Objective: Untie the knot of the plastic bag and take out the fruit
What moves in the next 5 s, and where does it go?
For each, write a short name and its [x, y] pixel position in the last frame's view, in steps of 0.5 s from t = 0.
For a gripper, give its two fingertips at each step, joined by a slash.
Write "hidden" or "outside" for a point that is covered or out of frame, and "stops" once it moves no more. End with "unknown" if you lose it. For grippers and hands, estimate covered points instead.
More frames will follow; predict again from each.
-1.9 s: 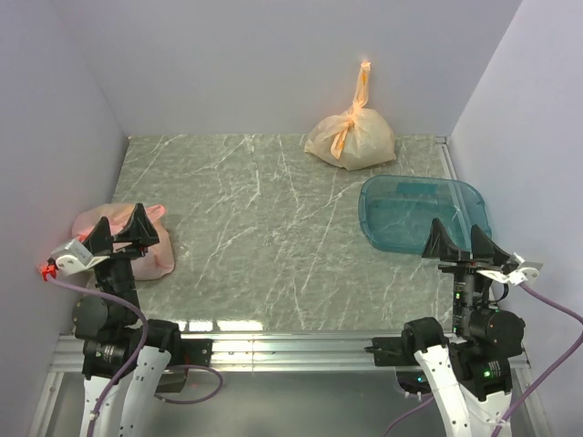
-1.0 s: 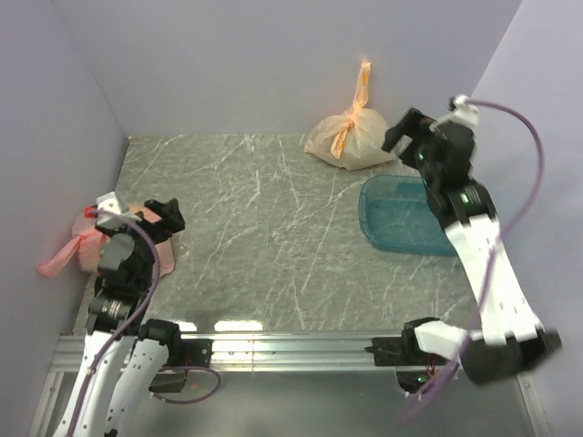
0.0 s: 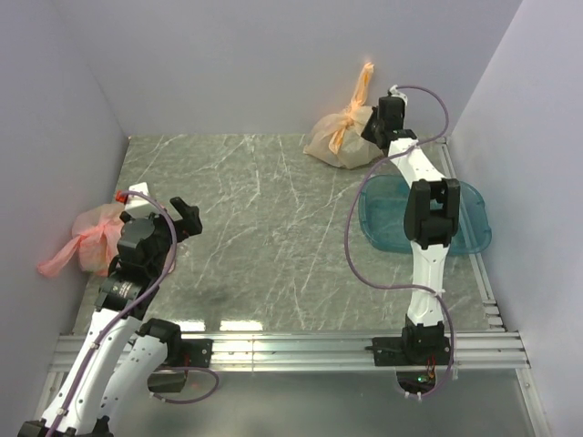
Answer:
orange plastic bag: [347, 136] [284, 187] [267, 239] [266, 249] [270, 250] [274, 241] [280, 248] [283, 254] [287, 250] [284, 232] [274, 231]
left gripper: [173, 198]/[197, 208] [171, 201]/[197, 208] [188, 200]/[218, 215] [222, 200]/[247, 229] [238, 221]/[248, 235] [225, 225]/[226, 229] [223, 238]/[224, 242] [225, 248]/[226, 252] [225, 243]/[225, 247] [219, 217]/[219, 222] [204, 192]/[232, 206]
right gripper: [363, 136]/[373, 111] [299, 173]/[303, 165] [289, 240]/[284, 211] [278, 239]/[272, 202] [285, 236]/[282, 213] [317, 231]/[317, 223] [324, 237]/[317, 220] [307, 244]/[292, 215] [318, 231]/[307, 211] [334, 198]/[332, 193] [307, 201]/[306, 197]

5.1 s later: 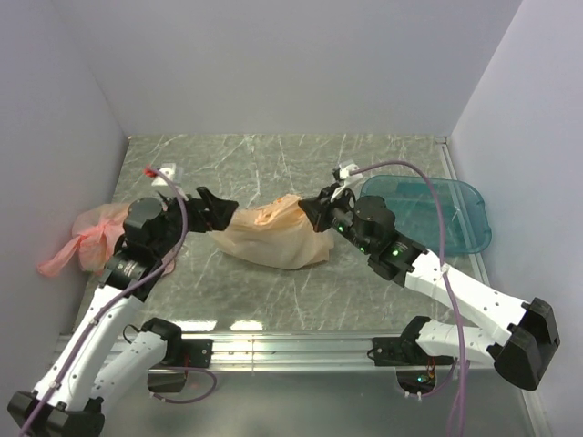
orange plastic bag: [273, 234] [282, 238] [289, 241] [287, 244] [286, 245] [277, 248] [267, 251] [264, 255] [261, 258] [261, 255] [273, 243]
green netted melon: hidden hidden [291, 240] [291, 242] hidden hidden hidden hidden hidden hidden [288, 252]
left gripper: [200, 188]/[238, 205] [269, 217]/[281, 245] [261, 215]/[276, 236] [279, 225]/[287, 246] [271, 234]/[270, 242] [235, 244]/[236, 248] [221, 244]/[221, 248] [209, 241]/[222, 246] [195, 237]/[231, 248] [206, 239]/[240, 258] [222, 257]/[226, 263]
right gripper: [301, 206]/[299, 202] [308, 215]/[306, 210] [335, 231]/[334, 227] [332, 236]/[332, 233] [334, 242]/[333, 238] [341, 257]/[339, 249] [337, 244]/[323, 221] [284, 264]/[265, 234] [267, 289]/[245, 264] [264, 277]/[244, 252] [318, 246]/[315, 234]

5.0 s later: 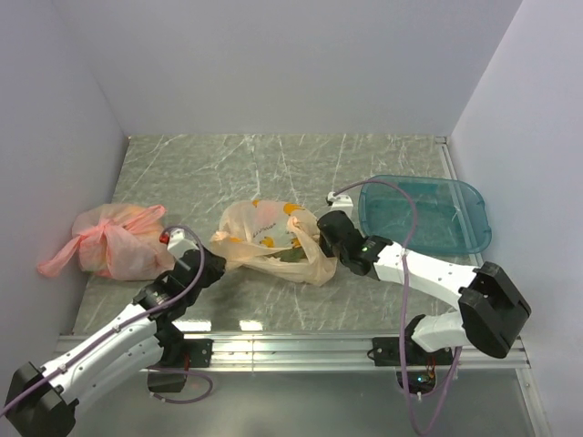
orange plastic bag: [273, 242] [275, 239] [283, 240] [284, 240] [284, 240] [286, 239] [287, 241] [292, 239] [295, 233] [301, 233] [300, 233]
green netted melon: [288, 252] [283, 242] [286, 238] [291, 235] [291, 235] [291, 236] [291, 238] [293, 238] [296, 236] [299, 233] [296, 231]
yellow mango: hidden [292, 224] [293, 219] [299, 215] [303, 218] [303, 219] [304, 223] [304, 221] [304, 217] [309, 217] [305, 217]
left gripper: [223, 259]/[225, 263] [180, 214]/[224, 219] [265, 233]/[280, 256] [312, 275]/[309, 303] [298, 279]/[295, 306] [284, 243]/[289, 278] [219, 228]/[268, 226] [222, 219]/[270, 218] [240, 198]/[289, 204] [224, 198]/[275, 200] [228, 194]/[279, 201]
right gripper: [322, 244]/[320, 233] [312, 239]/[310, 232] [308, 232]/[307, 226] [310, 211]/[309, 205] [321, 205]/[320, 197] [316, 237]/[318, 211] [320, 251]/[326, 223] [316, 240]/[321, 211] [312, 225]/[310, 198] [326, 227]/[321, 198] [321, 230]/[307, 203]

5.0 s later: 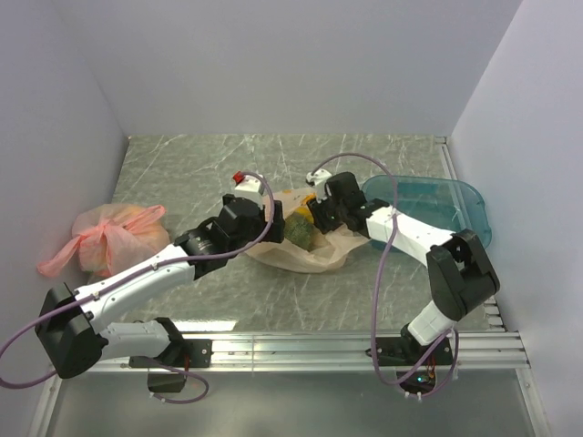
orange plastic bag: [300, 233] [291, 233] [283, 233] [290, 238] [291, 242] [291, 239] [291, 239] [291, 239] [291, 239] [291, 245] [288, 251]
green netted melon: [296, 231] [289, 226] [282, 220] [282, 219] [296, 198] [384, 155] [423, 187] [408, 198] [405, 198] [397, 201] [397, 201]
yellow mango: [305, 217] hidden hidden [298, 234] [300, 232] [297, 231] [297, 231] [295, 231] [295, 231] hidden hidden
left gripper: [228, 195]/[279, 201] [222, 192]/[274, 199] [215, 190]/[268, 197] [195, 193]/[249, 197] [186, 198]/[239, 200] [174, 194]/[231, 201] [175, 200]/[231, 207] [173, 201]/[230, 206] [185, 201]/[240, 208] [210, 203]/[260, 218] [213, 208]/[263, 218]
right gripper: [322, 231]/[309, 203] [314, 230]/[301, 208] [307, 230]/[296, 214] [312, 230]/[308, 217] [324, 215]/[322, 204] [390, 196]/[397, 172] [411, 210]/[413, 190] [395, 214]/[397, 190] [330, 216]/[333, 182] [283, 272]/[272, 241] [280, 280]/[271, 248]

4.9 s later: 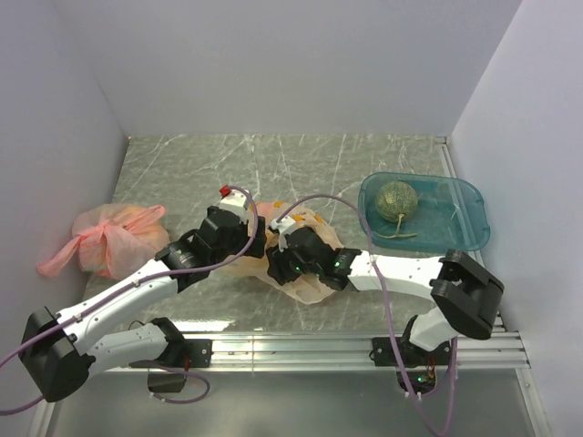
orange plastic bag: [288, 251] [289, 249] [290, 244] [290, 240] [291, 239] [297, 239] [297, 239] [297, 239] [297, 239] [295, 242] [296, 244]
yellow mango: hidden [292, 235] [291, 233] [295, 228] [297, 228] [365, 191] [408, 212] [437, 227] [435, 227] [431, 227] [430, 227]
left gripper: [212, 208]/[262, 218] [215, 209]/[265, 218] [215, 209]/[265, 219] [214, 209]/[265, 219] [212, 207]/[263, 213] [217, 198]/[269, 208] [224, 195]/[274, 209] [230, 194]/[277, 211] [232, 196]/[278, 215] [256, 210]/[281, 220] [279, 216]/[285, 219]
right gripper: [279, 283]/[269, 251] [290, 259]/[286, 226] [289, 251]/[287, 220] [290, 249]/[288, 219] [302, 253]/[310, 227] [359, 222]/[369, 193] [405, 230]/[401, 201] [423, 220]/[429, 192] [377, 214]/[386, 191] [332, 240]/[320, 221] [316, 260]/[300, 243]

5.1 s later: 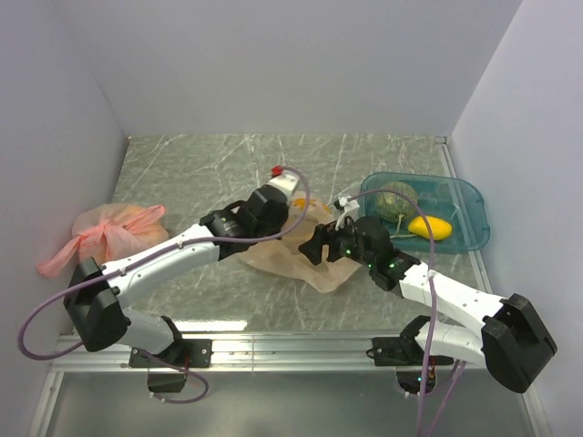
orange plastic bag: [298, 244] [305, 251] [302, 262] [305, 264] [300, 261] [286, 251] stops
red apple: hidden [331, 259] [332, 271] [325, 272] [315, 269] [300, 251] [297, 224] [384, 199] [435, 200] [427, 202] [429, 205]
dark brown fruit: hidden [299, 243] [293, 264] [293, 266] [289, 261] [277, 250] [271, 243] [268, 243] stops
left gripper: [282, 214]/[286, 218] [275, 248]/[276, 255] [273, 265]/[272, 272] [276, 270]/[275, 277] [272, 266]/[271, 272] [258, 250]/[257, 256] [254, 244]/[252, 250] [254, 244]/[252, 251] [251, 244]/[249, 250] stops
right gripper: [315, 264]/[300, 248] [314, 268]/[308, 244] [315, 278]/[315, 246] [312, 278]/[311, 245] [303, 277]/[300, 243] [291, 265]/[291, 231] [294, 245]/[300, 210] [378, 216]/[379, 186] [437, 214]/[426, 187] [405, 208]/[401, 179] [343, 204]/[358, 170]

